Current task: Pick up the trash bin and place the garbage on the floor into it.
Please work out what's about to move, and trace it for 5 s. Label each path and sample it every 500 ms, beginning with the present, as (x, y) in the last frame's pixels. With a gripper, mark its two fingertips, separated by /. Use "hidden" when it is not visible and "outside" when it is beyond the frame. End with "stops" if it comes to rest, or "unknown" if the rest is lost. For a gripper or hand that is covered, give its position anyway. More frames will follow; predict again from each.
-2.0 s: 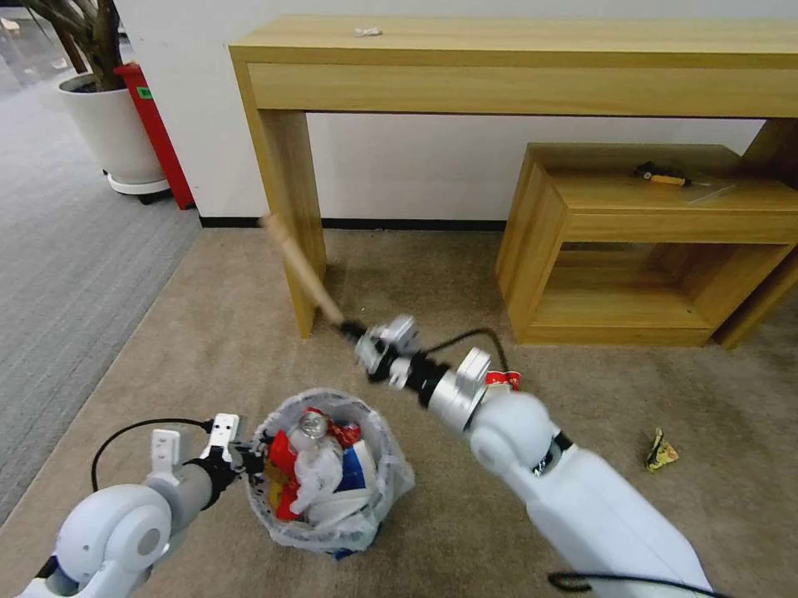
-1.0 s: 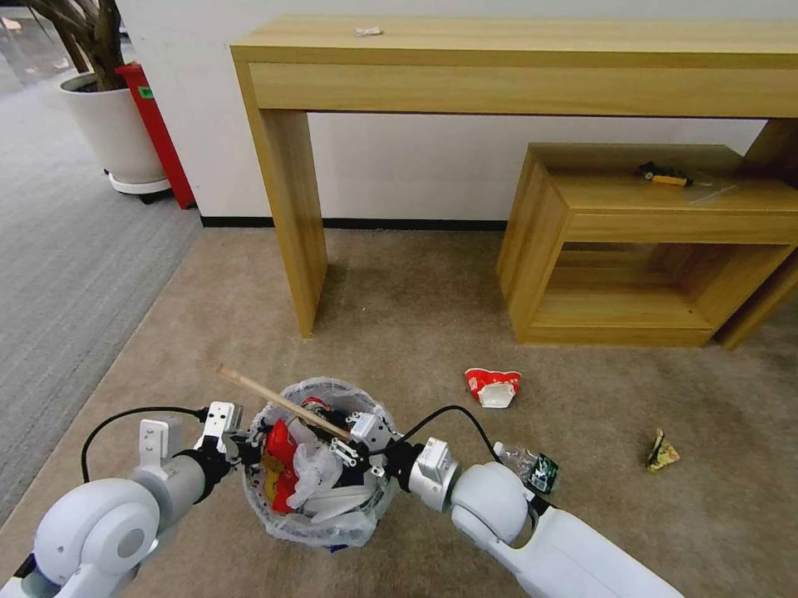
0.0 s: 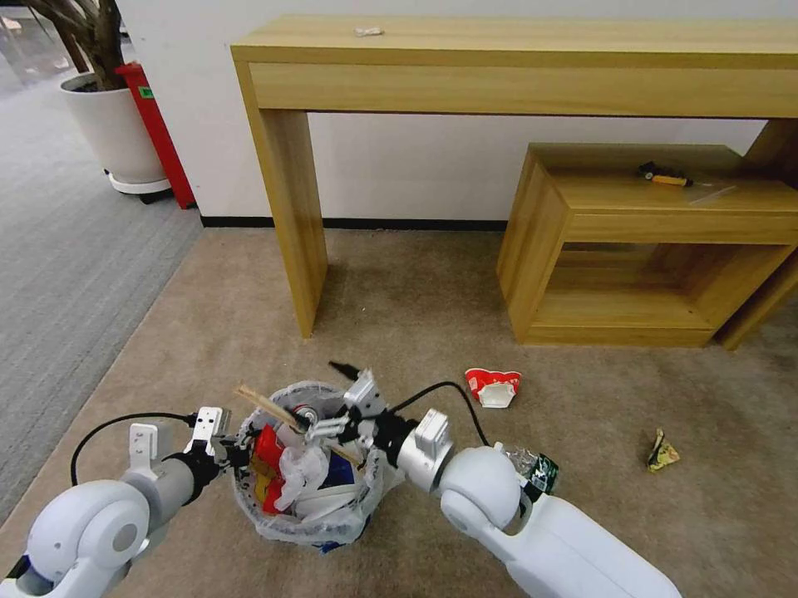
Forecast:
trash bin with plastic liner: (313, 466) (309, 466) (308, 468) (307, 468) (307, 468) (309, 468) (309, 468) (322, 464) (343, 457) (353, 451) (350, 444)
wooden chopsticks: (299, 425) (292, 426) (292, 429) (291, 429) (291, 429) (294, 429) (294, 429) (308, 426) (330, 421) (342, 414) (337, 407)
clear plastic bottle with green label: (527, 466) hidden (527, 466) (500, 467) (463, 465) (463, 462) (459, 453) (434, 411) (394, 345) (350, 385) (340, 405)
crushed red paper cup: (494, 387) (494, 387) (494, 387) (470, 387) (440, 386) stops
yellow snack wrapper: (661, 452) (661, 452) (661, 452) (635, 453) (600, 453) (605, 453) (605, 453) (605, 453) (605, 453) hidden hidden
robot's left gripper: (266, 431)/(266, 431) (259, 435)/(259, 435) (259, 437)/(259, 437) (258, 437)/(258, 437) (259, 437)/(259, 437) (261, 435)/(261, 435) (264, 436)/(264, 436) (261, 433)/(262, 433) (292, 426)/(293, 426) (306, 414)/(307, 414) (303, 409)/(303, 409)
robot's right gripper: (328, 371)/(284, 418) (444, 339)/(401, 363) (514, 374)/(471, 390) (529, 396)/(488, 411) (498, 443)/(469, 468) (480, 454)/(452, 477) (471, 454)/(453, 467) (462, 402)/(454, 408) (397, 346)/(393, 352) (358, 380)/(358, 387) (355, 376)/(350, 414)

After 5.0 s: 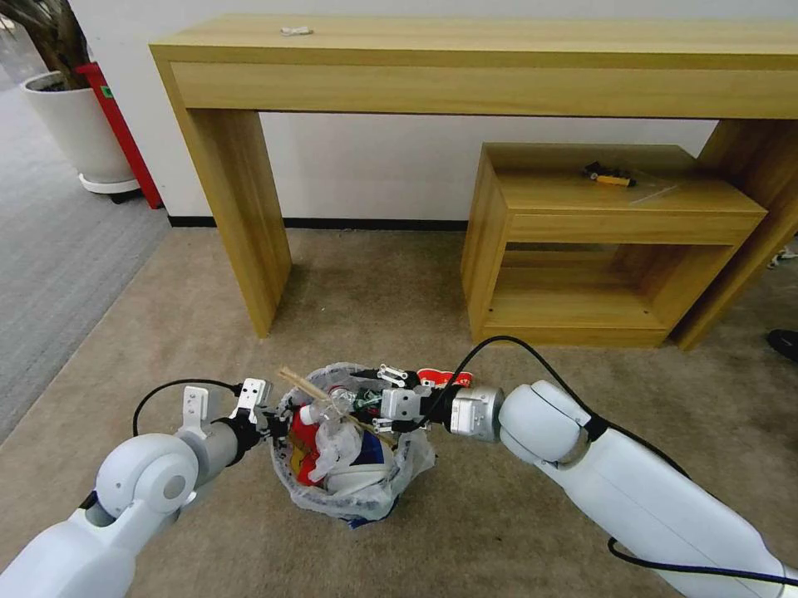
trash bin with plastic liner: (350, 444) (339, 447) (328, 451) (327, 456) (326, 460) (328, 460) (331, 458) stops
wooden chopsticks: (337, 407) (322, 411) (308, 415) (306, 419) (305, 423) (306, 422) (309, 420) stops
clear plastic bottle with green label: (340, 405) (338, 417) (335, 430) (333, 435) (331, 440) (333, 440) (336, 439) stops
crushed red paper cup: (444, 387) (444, 387) (444, 387) (446, 392) (447, 397) (451, 412) (456, 430) (460, 447) (460, 451) (458, 449) (482, 443)
robot's left gripper: (303, 409)/(303, 409) (293, 413)/(293, 413) (281, 423)/(282, 423) (272, 432)/(272, 432) (275, 430)/(275, 430) (277, 430)/(278, 430) (280, 427)/(280, 427) (284, 425)/(284, 425) stops
robot's right gripper: (355, 376)/(350, 414) (350, 357)/(335, 421) (382, 329)/(344, 377) (529, 356)/(482, 376) (558, 358)/(508, 375) (552, 373)/(505, 389) (534, 432)/(502, 456) (511, 439)/(485, 469) (488, 446)/(477, 458) (478, 436)/(478, 436) (492, 421)/(492, 421)

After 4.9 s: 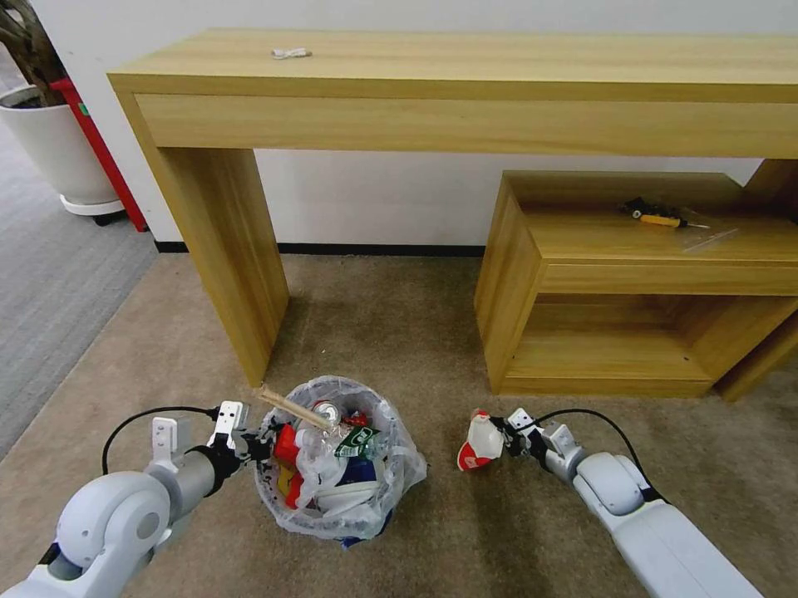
trash bin with plastic liner: (337, 458) (336, 458) (332, 460) (333, 464) (335, 465) (336, 464) (330, 461) (337, 442) (341, 432) (343, 425) (345, 419)
wooden chopsticks: (314, 420) (313, 418) (308, 421) (311, 425) (313, 426) (315, 425) (309, 424) (317, 407) (321, 396) (324, 387) (326, 379)
clear plastic bottle with green label: (342, 440) (341, 438) (335, 440) (339, 444) (341, 446) (341, 445) (336, 446) (341, 429) (345, 420) (347, 414) (349, 407)
crushed red paper cup: (481, 441) (487, 451) (489, 455) (489, 455) (491, 452) (494, 447) (493, 389) (437, 321) (401, 330) (374, 359) (347, 387)
robot's left gripper: (289, 426)/(289, 426) (287, 426)/(287, 426) (284, 427)/(284, 427) (286, 432)/(286, 432) (288, 433)/(288, 433) (289, 431)/(289, 431) (284, 430)/(284, 430) (283, 417)/(283, 417) (314, 381)/(314, 381) (300, 381)/(300, 381) (300, 384)/(300, 384)
robot's right gripper: (490, 419)/(490, 419) (487, 397)/(486, 397) (514, 433)/(500, 434) (531, 469)/(490, 460) (508, 464)/(484, 456) (498, 459)/(497, 458) (500, 414)/(500, 414) (460, 322)/(459, 322) (389, 342)/(389, 343) (374, 386)/(374, 387) (363, 384)/(356, 394)

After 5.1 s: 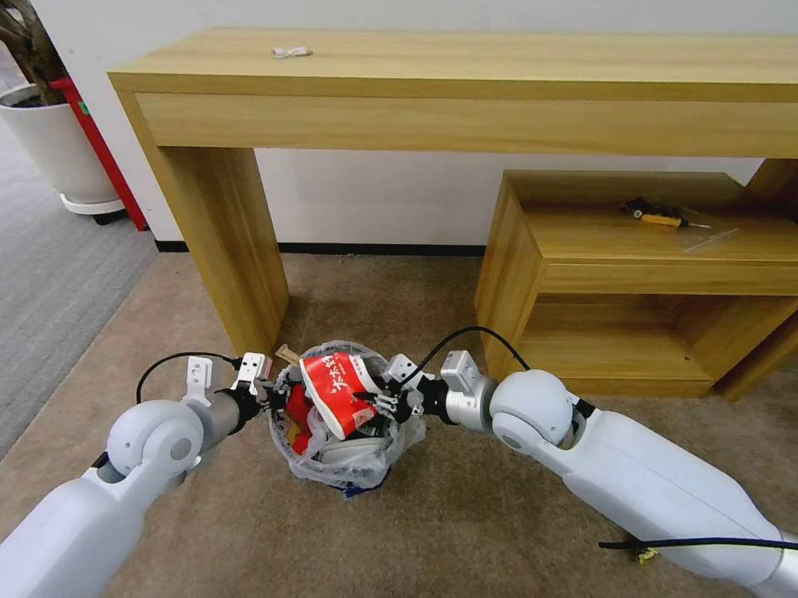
trash bin with plastic liner: (345, 417) (337, 421) (330, 434) (335, 438) (336, 447) (338, 452) (341, 454) (344, 456) stops
wooden chopsticks: (327, 377) (318, 385) (309, 399) (313, 402) (316, 410) (318, 415) (321, 418) (324, 420) stops
clear plastic bottle with green label: (349, 406) (340, 410) (333, 422) (337, 426) (339, 436) (341, 441) (344, 442) (347, 444) stops
crushed red paper cup: (342, 392) (347, 396) (342, 409) (346, 413) (347, 423) (350, 428) (353, 430) (356, 432) stops
yellow snack wrapper: (653, 537) (653, 537) (653, 537) (653, 537) (632, 538) (605, 537) (583, 535) (561, 533) (551, 529) (555, 512) (540, 425)
robot's left gripper: (299, 384)/(299, 384) (290, 392)/(290, 392) (284, 405)/(284, 405) (287, 408)/(287, 408) (288, 419)/(288, 419) (295, 420)/(295, 420) (295, 428)/(295, 428) stops
robot's right gripper: (364, 382)/(355, 396) (388, 344)/(357, 381) (463, 349)/(421, 373) (568, 410)/(522, 422) (572, 420)/(526, 434) (581, 447)/(535, 460) (584, 515)/(540, 518) (565, 530)/(530, 526) (553, 527)/(541, 525) (554, 512)/(554, 512) (536, 416)/(536, 416)

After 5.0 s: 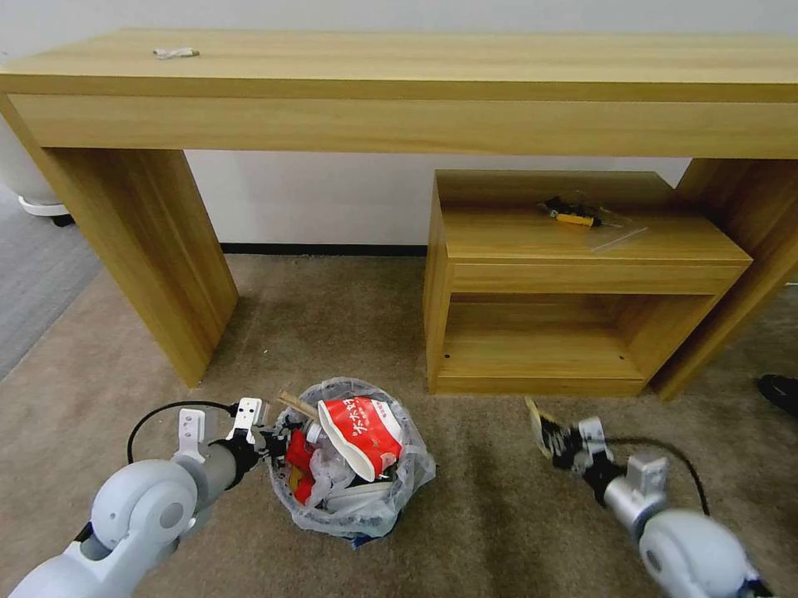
trash bin with plastic liner: (349, 460) (362, 435) (367, 420) (360, 421) (339, 423) (308, 434) (288, 439) stops
wooden chopsticks: (329, 422) (342, 398) (347, 384) (339, 386) (319, 390) (287, 404) (266, 412) stops
clear plastic bottle with green label: (352, 447) (364, 422) (369, 408) (361, 409) (341, 414) (310, 425) (289, 430) stops
crushed red paper cup: (362, 435) (373, 411) (377, 397) (370, 397) (349, 398) (316, 406) (294, 410) stops
yellow snack wrapper: (540, 425) (439, 380) (378, 361) (375, 382) (357, 390) (323, 397) (300, 399) stops
robot's left gripper: (300, 426)/(301, 426) (309, 401)/(309, 401) (319, 387)/(319, 387) (312, 388)/(312, 388) (295, 393)/(296, 393) (256, 413)/(256, 413) (233, 424)/(233, 424) (232, 422)/(242, 419) (214, 415)/(250, 405) (169, 414)/(219, 400) (143, 427)/(208, 421)
robot's right gripper: (536, 416)/(536, 416) (426, 336)/(426, 336) (369, 379)/(368, 380) (377, 360)/(362, 380) (454, 317)/(413, 342) (530, 354)/(485, 376) (543, 363)/(498, 383) (531, 365)/(487, 384) (528, 363)/(483, 381) (544, 356)/(496, 372) (603, 397)/(539, 403)

